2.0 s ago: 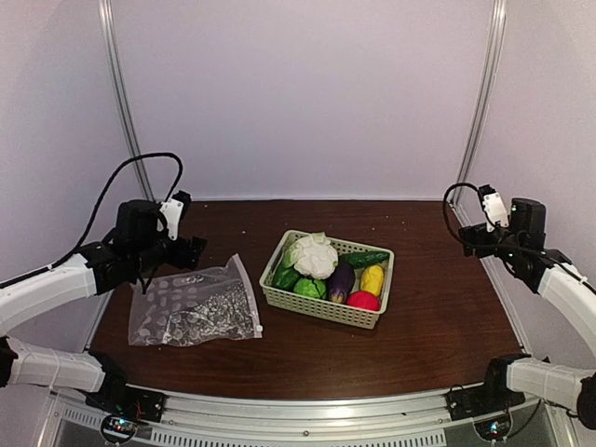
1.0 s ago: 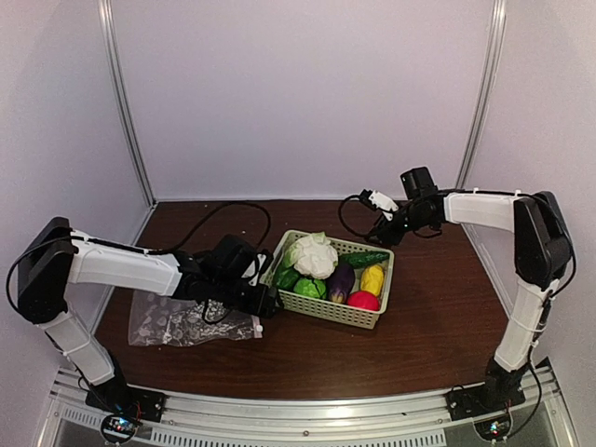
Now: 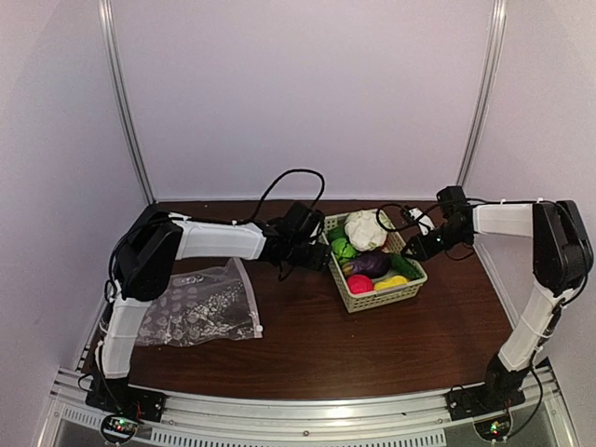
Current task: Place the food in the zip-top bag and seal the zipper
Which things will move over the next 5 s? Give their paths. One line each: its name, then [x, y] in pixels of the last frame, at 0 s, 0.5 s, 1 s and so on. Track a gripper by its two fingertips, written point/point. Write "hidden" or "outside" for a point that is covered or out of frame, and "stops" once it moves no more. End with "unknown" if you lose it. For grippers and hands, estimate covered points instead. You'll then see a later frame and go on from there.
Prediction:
clear zip-top bag: [196, 305] [196, 305] [196, 305] [196, 305] [196, 305] [199, 290] [223, 263] [244, 256] [254, 254] stops
pale green plastic basket: [372, 261] [394, 262] stops
red toy apple: [359, 286] [398, 289] stops
yellow toy vegetable: [391, 285] [423, 280] stops
white toy cauliflower: [367, 230] [385, 232] stops
purple toy eggplant: [368, 265] [396, 265] stops
dark green toy cucumber: [403, 266] [428, 260] stops
robot's left gripper: [306, 254]/[331, 260] [288, 229]/[319, 240] [246, 261]/[275, 272] [243, 281]/[264, 291] [238, 284]/[252, 291] [245, 272]/[246, 273] [258, 233]/[259, 233] [281, 226]/[282, 226] [285, 224]/[286, 224] [274, 222]/[293, 224] [273, 233]/[303, 237]
robot's right gripper: [403, 255]/[407, 253] [427, 246]/[437, 244] [435, 221]/[451, 216] [440, 210]/[457, 203] [439, 209]/[455, 202] [440, 209]/[456, 202] [398, 206]/[412, 198] [316, 211]/[329, 209] [302, 222]/[311, 224] [296, 229]/[296, 229] [292, 226]/[292, 226]

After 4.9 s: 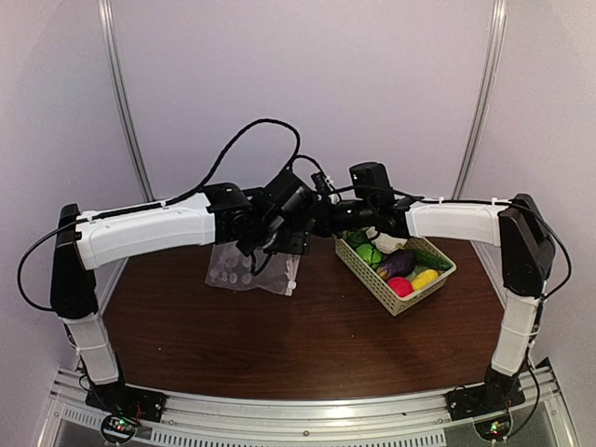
clear zip-top bag: [255, 258] [261, 249] [266, 237] [283, 217] [276, 208] [254, 195] [272, 233] [278, 240] [277, 238] [282, 240] [282, 236]
red toy apple: [399, 289] [399, 289] [399, 289] [399, 289] [399, 289] [399, 289] [399, 289] [398, 288] [406, 274] [375, 236] [329, 201]
robot's left gripper: [272, 233]/[304, 237] [276, 235]/[277, 235] [257, 211]/[258, 211] [265, 206]/[266, 206] [250, 186]/[251, 186] [250, 209]/[250, 210] [269, 239]/[269, 239] [271, 238]/[271, 238] [269, 235]/[269, 236] [274, 238]/[275, 238] [279, 233]/[280, 233]
robot's right gripper: [292, 226]/[292, 226] [296, 222]/[296, 222] [320, 232]/[320, 232] [350, 201]/[362, 199] [401, 245]/[409, 232] [402, 276]/[410, 262] [391, 288]/[403, 277] [390, 297]/[403, 286] [400, 279]/[412, 265] [369, 244]/[376, 225] [317, 220]/[321, 202]

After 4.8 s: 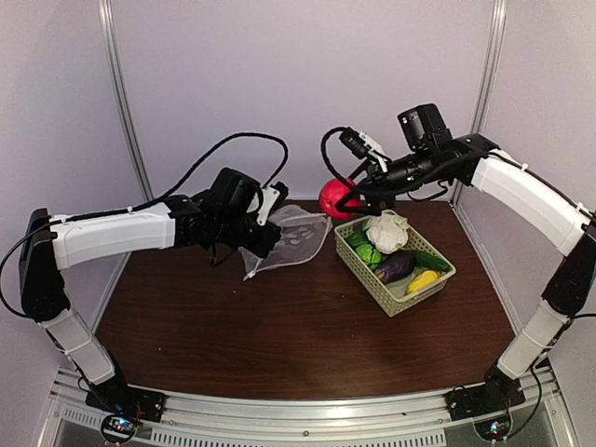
clear zip-top bag: [284, 238] [279, 232] [266, 241] [263, 240] stops
red toy apple: [339, 198] [317, 203] [303, 209] [278, 224] [250, 240] [244, 243] stops
yellow toy vegetable: [423, 282] [423, 282] [423, 282] [423, 282] [423, 282] [423, 282] [423, 282] [420, 283] [414, 285] stops
robot's left gripper: [278, 237]/[278, 237] [281, 222]/[281, 222] [282, 223]/[283, 223] [272, 218]/[272, 218] [269, 221]/[270, 221] stops
robot's right gripper: [336, 207]/[342, 190] [306, 222]/[313, 203] [296, 218]/[310, 198] [294, 221]/[313, 195] [377, 221]/[393, 196] [425, 248]/[437, 231] [430, 264]/[441, 249] [431, 267]/[439, 256] [428, 274]/[439, 261] [426, 277]/[436, 266] [436, 254]/[442, 248]

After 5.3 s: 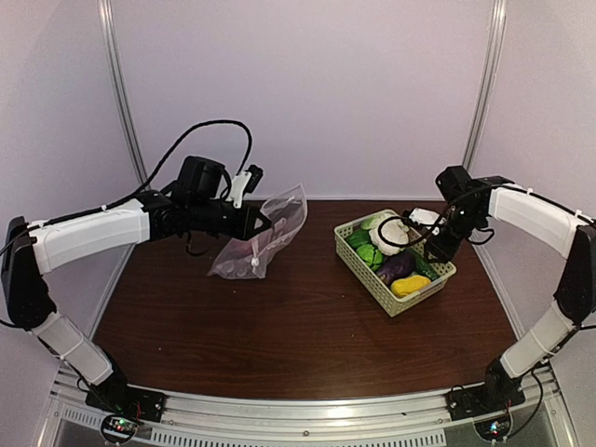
clear zip-top bag: [261, 237] [261, 239] [261, 239] [261, 239] [266, 238] [281, 233] [286, 236] [289, 243] [284, 240] [269, 240] [273, 236]
red toy apple: [244, 243] [247, 243] [248, 242] [248, 242] [257, 243] [282, 245] [288, 256] [296, 260] [291, 257] [267, 254] [280, 257]
yellow toy vegetable: [411, 286] [410, 287] [411, 280] [414, 268] [392, 235] [329, 167] [301, 164] [298, 172] [293, 191] [258, 281] [268, 282]
robot's left gripper: [269, 225]/[270, 225] [270, 228]/[271, 229] [270, 228]/[271, 228] [270, 229]/[270, 229] [273, 226]/[273, 226] [283, 216]/[283, 216] [285, 211]/[286, 211] [287, 208]/[287, 208] [281, 202]/[281, 202] [272, 199]/[272, 199] [267, 208]/[268, 209]
robot's right gripper: [426, 261]/[432, 250] [413, 283]/[415, 265] [409, 298]/[408, 280] [416, 282]/[415, 267] [388, 242]/[388, 225] [322, 167]/[325, 153] [293, 164]/[296, 152] [291, 172]/[295, 160] [290, 184]/[299, 169] [293, 189]/[304, 169] [365, 201]/[377, 181]

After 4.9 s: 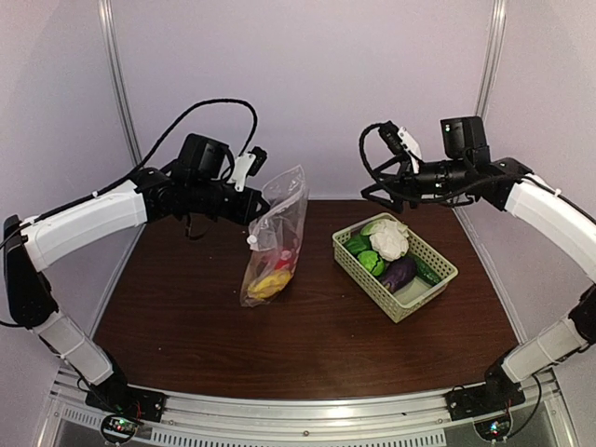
clear zip-top bag: [276, 238] [258, 226] [266, 252] stops
red toy apple: [282, 260] [268, 241] [263, 250] stops
yellow toy vegetable: [269, 284] [255, 269] [237, 275] stops
white toy cauliflower: [387, 239] [387, 239] [388, 239] [389, 241] [392, 243] [402, 247] [403, 249] [404, 249] [406, 249] [409, 238] [362, 202]
purple toy eggplant: [398, 275] [398, 275] [398, 275] [398, 275] [401, 277] [406, 281] [408, 282] [408, 283] [412, 289] stops
robot's left gripper: [268, 209]/[268, 209] [235, 185]/[235, 185] [274, 238]/[275, 239] [276, 237]/[276, 237] [276, 237]/[276, 237] [275, 237]/[276, 237] [275, 236]/[275, 236] [274, 236]/[275, 236] [274, 235]/[274, 236] [273, 235]/[274, 236] [278, 232]/[278, 233]
robot's right gripper: [362, 194]/[373, 174] [402, 243]/[415, 227] [398, 256]/[415, 236] [374, 241]/[393, 219] [373, 245]/[393, 224] [387, 248]/[405, 231] [395, 261]/[414, 238] [398, 267]/[412, 241] [398, 269]/[411, 244] [405, 252]/[414, 236] [370, 222]/[377, 206]

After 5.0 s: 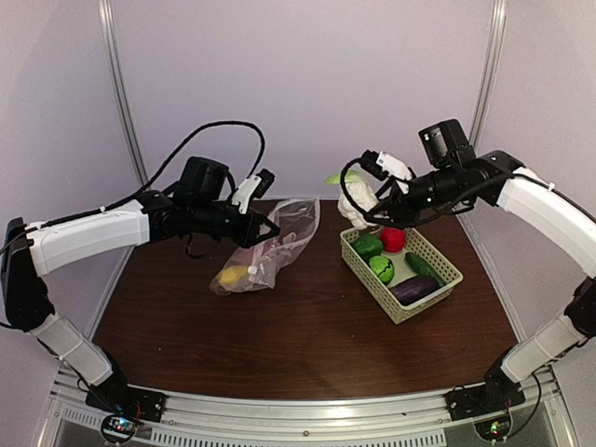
clear zip-top bag: [267, 249] [263, 249] [262, 248] [261, 246] [258, 247] [255, 248] [254, 248] [254, 247] [255, 245] [275, 218] [255, 221]
red toy apple: [264, 249] [265, 251] [268, 256] [270, 255] [256, 256] [248, 256] [246, 253] [246, 253] [248, 252] [299, 227] [265, 231]
yellow toy vegetable: [237, 275] [239, 277] [249, 281] [248, 276] [237, 279] [227, 275] [225, 272] [225, 272] [229, 273] [285, 263] [246, 264]
white toy cauliflower: [358, 198] [311, 201] [292, 214] [286, 212] [285, 216] [282, 239] [280, 243] [279, 242] [277, 237] [280, 237] [252, 238]
robot's left gripper: [278, 232]/[279, 232] [281, 233]/[281, 234] [272, 211]/[272, 211] [269, 212]/[270, 212] [262, 208]/[262, 208] [267, 213]/[268, 213] [265, 216]/[266, 216] [265, 216]/[266, 216] [263, 213]/[264, 213] [250, 183]/[250, 183] [239, 160]/[240, 160]
robot's right gripper: [366, 218]/[372, 202] [306, 211]/[306, 201] [303, 231]/[305, 221] [295, 222]/[300, 214] [289, 226]/[299, 219] [279, 222]/[302, 207] [305, 212]/[326, 191] [299, 247]/[315, 236] [297, 238]/[297, 238] [305, 183]/[305, 183] [300, 181]/[302, 180]

